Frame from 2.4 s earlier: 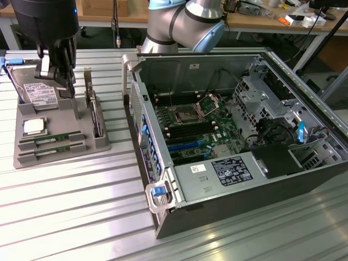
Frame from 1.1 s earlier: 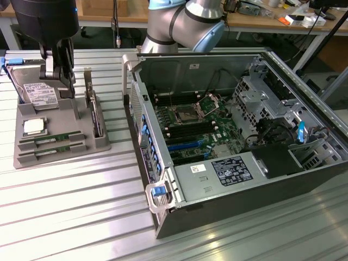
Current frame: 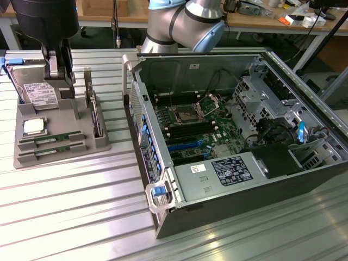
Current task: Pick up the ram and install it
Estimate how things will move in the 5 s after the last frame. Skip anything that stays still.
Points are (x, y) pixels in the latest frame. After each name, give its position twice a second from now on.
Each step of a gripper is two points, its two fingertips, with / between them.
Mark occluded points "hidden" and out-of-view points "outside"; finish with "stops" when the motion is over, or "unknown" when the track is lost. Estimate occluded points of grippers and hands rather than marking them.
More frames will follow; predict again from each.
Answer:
gripper: (69, 95)/(69, 95) (69, 95)/(69, 96) (69, 96)/(69, 96) (69, 96)/(69, 96) (69, 96)/(69, 96) (69, 96)/(69, 96) (68, 96)/(68, 96) (68, 91)/(69, 101) (68, 90)/(69, 102) (66, 93)/(67, 104) (66, 94)/(67, 106)

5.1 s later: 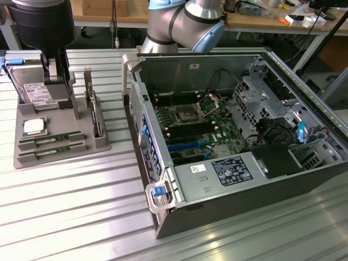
gripper: (66, 94)/(67, 106) (65, 95)/(66, 107) (64, 96)/(65, 107) (62, 96)/(63, 108) (61, 98)/(62, 109) (61, 99)/(61, 110) (61, 102)/(61, 113) (60, 103)/(61, 115) (60, 106)/(61, 117) (61, 109)/(62, 120) (60, 112)/(61, 123)

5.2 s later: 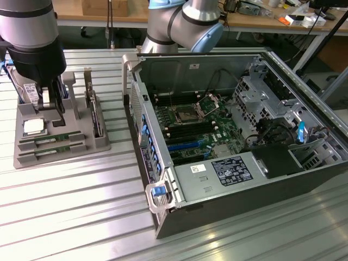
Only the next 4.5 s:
gripper: (60, 113)/(60, 124) (59, 115)/(59, 126) (58, 118)/(59, 129) (58, 120)/(58, 131) (57, 122)/(58, 133) (57, 125)/(57, 136) (57, 129)/(57, 141) (57, 132)/(57, 143) (57, 136)/(58, 147) (58, 139)/(58, 150)

